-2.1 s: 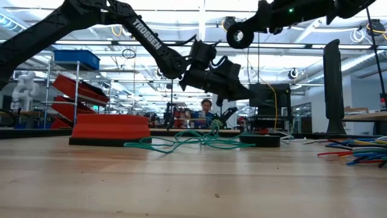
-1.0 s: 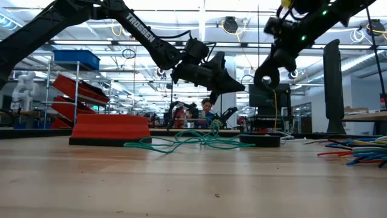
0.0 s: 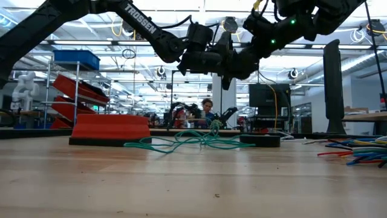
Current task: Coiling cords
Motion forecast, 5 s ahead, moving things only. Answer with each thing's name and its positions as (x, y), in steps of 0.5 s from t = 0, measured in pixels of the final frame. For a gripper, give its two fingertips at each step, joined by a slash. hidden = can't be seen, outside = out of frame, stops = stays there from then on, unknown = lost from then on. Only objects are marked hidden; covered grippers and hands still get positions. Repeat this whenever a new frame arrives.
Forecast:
black spool: (240, 67) (240, 48) (238, 31) hidden (213, 1) (218, 13) (223, 27) (221, 19) (219, 12) (218, 8) (218, 8)
robot's left gripper: (258, 67)/(258, 67) (258, 51)/(258, 51) (251, 31)/(251, 31) (227, 7)/(227, 7) (217, 19)/(217, 19) (210, 40)/(210, 40) (207, 52)/(207, 51) (222, 58)/(221, 56) (236, 67)/(236, 63) (244, 64)/(246, 60) (246, 63)/(247, 59)
robot's right gripper: (239, 59)/(239, 59) (238, 43)/(238, 43) (232, 22)/(232, 22) outside outside (232, 8)/(232, 8) (228, 25)/(228, 25) (226, 14)/(226, 14) (224, 7)/(224, 7) (223, 4)/(223, 4) (223, 4)/(223, 4)

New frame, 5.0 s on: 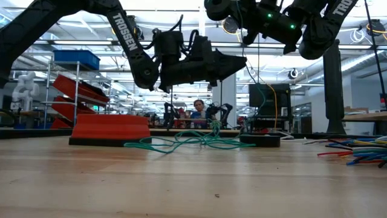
black spool: (218, 8) (217, 5) (216, 2) (213, 1) (209, 1) stops
robot's left gripper: (246, 63)/(247, 59) (246, 63)/(247, 59) (249, 60)/(249, 57) (248, 60)/(247, 58) (245, 61)/(244, 59) (241, 61)/(241, 59) (236, 61)/(235, 58) (237, 65)/(236, 62) (232, 67)/(229, 61) (234, 68)/(230, 61) (238, 65)/(235, 59)
robot's right gripper: (223, 4)/(223, 4) (223, 0)/(223, 0) outside outside outside outside stops

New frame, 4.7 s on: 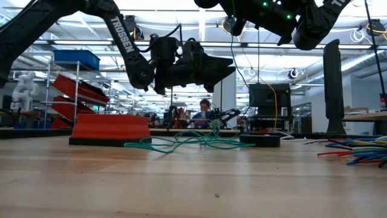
robot's left gripper: (236, 68)/(233, 61) (239, 65)/(236, 58) (237, 70)/(235, 66) (236, 70)/(231, 63) (240, 66)/(236, 59) (238, 66)/(237, 65) (230, 69)/(229, 69) (227, 71)/(223, 65) (235, 67)/(230, 60) (238, 62)/(237, 59) (238, 62)/(238, 62)

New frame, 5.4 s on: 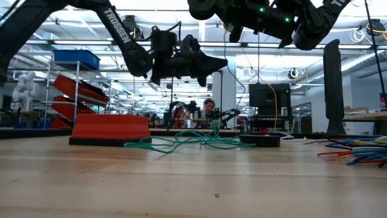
black spool: (202, 7) (210, 23) (218, 40) (226, 57) (232, 66) (228, 63) (224, 59) (221, 51) (218, 43) (216, 43) (216, 50)
robot's left gripper: (227, 62)/(227, 62) (208, 65)/(208, 65) (202, 73)/(202, 73) (201, 72)/(201, 72) (203, 65)/(203, 65) (213, 57)/(213, 57) (225, 50)/(225, 50) (232, 51)/(232, 51) (233, 62)/(233, 62) (232, 57)/(232, 57) (223, 45)/(223, 45)
robot's right gripper: (206, 1)/(206, 1) (209, 11)/(209, 11) (218, 27)/(218, 27) (226, 49)/(226, 49) (232, 58)/(232, 58) (228, 65)/(228, 65) (226, 53)/(226, 53) (223, 42)/(223, 42) (221, 32)/(221, 32) (220, 43)/(220, 43) (220, 46)/(220, 46)

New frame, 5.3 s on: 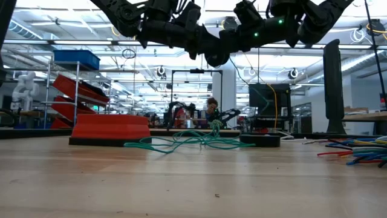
black spool: (216, 54) (214, 46) (211, 33) (211, 31) (210, 30) (209, 28) (209, 27) (209, 27) (209, 27) (208, 28) (210, 36)
robot's left gripper: (227, 45)/(227, 45) (213, 66)/(212, 64) (218, 61)/(216, 56) (225, 68)/(223, 61) (229, 65)/(229, 56) (232, 77)/(233, 69) (234, 67)/(233, 57) (234, 75)/(234, 68) (234, 75)/(234, 70) (231, 75)/(231, 75) (214, 79)/(214, 79)
robot's right gripper: (218, 46)/(218, 46) (217, 37)/(217, 37) (214, 25)/(214, 25) (213, 23)/(213, 23) (213, 22)/(213, 22) (213, 19)/(213, 19) (212, 19)/(212, 19) (212, 19)/(212, 19) (212, 19)/(212, 19) (212, 21)/(212, 21) (210, 31)/(210, 31)

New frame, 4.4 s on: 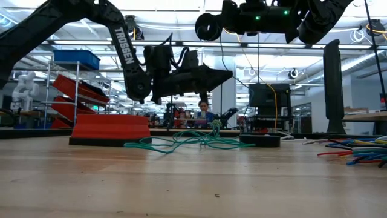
black spool: (209, 27) (209, 35) (214, 41) (223, 62) (230, 70) (228, 68) (225, 61) (223, 58) (228, 67) (233, 77) (236, 84)
robot's left gripper: (233, 74)/(233, 73) (216, 79)/(216, 79) (202, 84)/(202, 84) (200, 82)/(200, 82) (208, 67)/(208, 67) (225, 57)/(225, 57) (241, 68)/(241, 68) (239, 87)/(239, 87) (225, 92)/(225, 92) (219, 95)/(219, 95) (219, 93)/(219, 93)
robot's right gripper: (212, 19)/(212, 19) (210, 28)/(210, 28) (215, 33)/(215, 33) (221, 53)/(221, 53) (230, 64)/(230, 64) (229, 61)/(229, 61) (227, 59)/(227, 59) (221, 43)/(221, 43) (217, 50)/(217, 50) (232, 66)/(232, 66) (234, 77)/(234, 77)

